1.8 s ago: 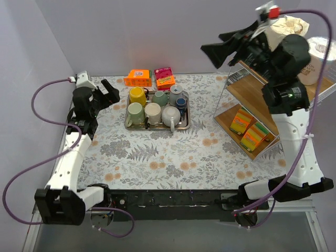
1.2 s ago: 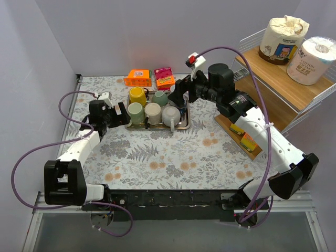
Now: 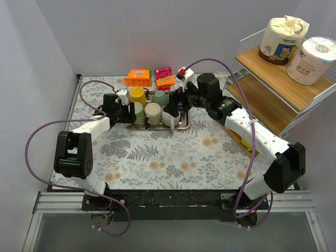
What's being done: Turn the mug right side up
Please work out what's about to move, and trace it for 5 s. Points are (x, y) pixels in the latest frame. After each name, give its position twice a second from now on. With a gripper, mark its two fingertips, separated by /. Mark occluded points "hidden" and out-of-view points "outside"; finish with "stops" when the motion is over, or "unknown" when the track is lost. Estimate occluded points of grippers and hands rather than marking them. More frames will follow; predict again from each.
light green mug: (135, 113) (136, 113) (136, 113) (135, 111) (137, 97) (138, 89) (138, 91) (138, 95) (136, 96) (143, 101) (175, 117)
robot's left gripper: (125, 118)/(136, 118) (128, 118)/(134, 119) (129, 119)/(132, 120) (128, 122)/(131, 122) (134, 110)/(137, 109) (137, 101)/(138, 100) (139, 104)/(139, 103) (139, 108)/(140, 107) (138, 108)/(139, 107) (133, 115)/(141, 113) (119, 127)/(132, 120)
robot's right gripper: (163, 109)/(175, 98) (164, 110)/(176, 100) (165, 112)/(177, 103) (164, 116)/(176, 109) (155, 123)/(163, 118) (146, 114)/(149, 110) (142, 113)/(143, 109) (140, 110)/(140, 109) (139, 111)/(139, 111) (141, 114)/(141, 114) (175, 121)/(176, 121)

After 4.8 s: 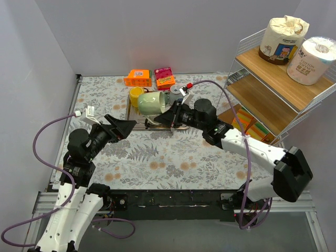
light green mug: (151, 105) (202, 131) (213, 140) (214, 139) (214, 136) stops
cream mug with black handle: (153, 114) (153, 114) (153, 114) (153, 114) (153, 114) (153, 114) (153, 114) (153, 113) (153, 113) (153, 112) (156, 102)
robot's left gripper: (124, 124)/(135, 120) (114, 129)/(129, 119) (109, 128)/(125, 118) (113, 132)/(130, 123) (123, 129)/(139, 124) (133, 124)/(148, 122) (140, 123)/(151, 123) (146, 117)/(152, 118) (148, 120)/(150, 120) (149, 121)/(151, 122) (153, 113)/(155, 113)
robot's right gripper: (155, 118)/(156, 118) (204, 141)/(206, 141) (219, 151)/(220, 151) (217, 148)/(220, 148) (207, 144)/(223, 143) (196, 120)/(210, 116) (188, 121)/(200, 117) (186, 122)/(198, 117) (187, 121)/(198, 117) (187, 123)/(198, 120) (181, 126)/(192, 122)

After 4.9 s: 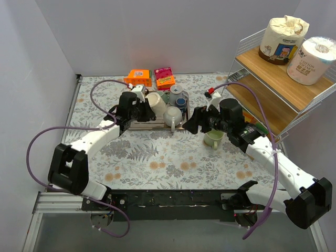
cream mug with black handle: (155, 104) (156, 88) (158, 85) (157, 84) (157, 85) (156, 85) (159, 93) (170, 109) (181, 126) (188, 139) (193, 143)
robot's left gripper: (153, 114)/(155, 114) (155, 101)/(156, 101) (156, 98)/(157, 98) (155, 97)/(156, 98) (156, 100)/(157, 101) (155, 99)/(156, 100) (149, 102)/(155, 103) (131, 105)/(144, 103) (121, 108)/(137, 103) (122, 110)/(138, 105) (121, 111)/(138, 106)
robot's right gripper: (182, 125)/(193, 122) (169, 121)/(174, 117) (160, 112)/(162, 107) (158, 105)/(158, 102) (156, 104)/(155, 103) (155, 103)/(155, 103) (154, 104)/(154, 103) (164, 113)/(165, 113) (186, 139)/(187, 139) (196, 151)/(197, 151) (199, 154)/(200, 153)

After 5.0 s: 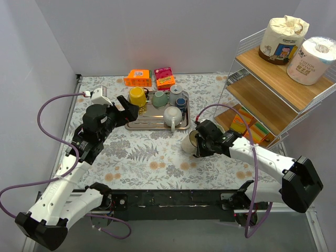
round white speckled mug: (173, 117) (173, 117) (173, 117) (173, 117) (173, 117) (173, 116) (172, 116) (170, 114) (167, 110) (162, 98) (170, 79)
robot's left gripper: (122, 111)/(138, 106) (122, 114)/(139, 108) (122, 116)/(141, 111) (134, 119)/(151, 115) (160, 126)/(176, 124) (168, 122)/(177, 121) (168, 123)/(175, 123) (167, 123)/(170, 123) (165, 123)/(168, 123) (160, 107)/(163, 106) (168, 89)/(171, 89)
robot's right gripper: (199, 154)/(200, 153) (199, 152)/(201, 152) (193, 152)/(201, 149) (182, 141)/(199, 136) (196, 123)/(211, 123) (199, 126)/(212, 126) (202, 131)/(215, 132) (201, 131)/(213, 131) (197, 130)/(209, 130) (187, 125)/(198, 125) (176, 112)/(182, 112)

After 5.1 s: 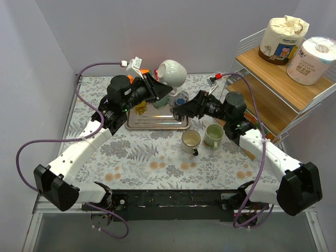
round white speckled mug: (172, 75) (174, 74) (177, 72) (175, 73) (171, 83) (166, 112) (163, 143) (166, 152) (167, 149) (169, 145) (170, 143)
robot's left gripper: (170, 88)/(172, 87) (171, 85)/(173, 86) (173, 87)/(174, 88) (172, 88)/(174, 88) (153, 90)/(166, 88) (115, 104)/(133, 93) (108, 103)/(126, 90) (112, 104)/(131, 92) (117, 107)/(136, 97) stops
robot's right gripper: (174, 108)/(179, 108) (174, 94)/(174, 91) (175, 90)/(174, 89) (173, 90)/(173, 90) (172, 95)/(172, 95) (164, 126)/(165, 126) (171, 158)/(173, 156) (173, 160)/(175, 159) (173, 158)/(175, 157) (172, 156)/(174, 155) (175, 154)/(178, 152)

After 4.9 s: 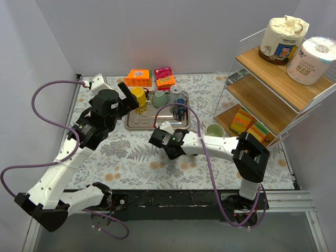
robot's left gripper: (115, 106)/(135, 96) (116, 106)/(135, 96) (134, 105)/(153, 99) (169, 117)/(186, 114) (179, 113)/(189, 111) (179, 114)/(188, 112) (180, 112)/(188, 111) (180, 113)/(187, 112) (179, 114)/(184, 113) (180, 114)/(183, 113) (178, 114)/(181, 113)
robot's right gripper: (175, 154)/(177, 153) (166, 156)/(176, 150) (174, 134)/(188, 131) (203, 122)/(218, 122) (211, 124)/(226, 126) (213, 127)/(227, 129) (214, 128)/(227, 129) (214, 128)/(227, 129) (214, 128)/(227, 129) (214, 128)/(227, 129) (210, 126)/(222, 126)

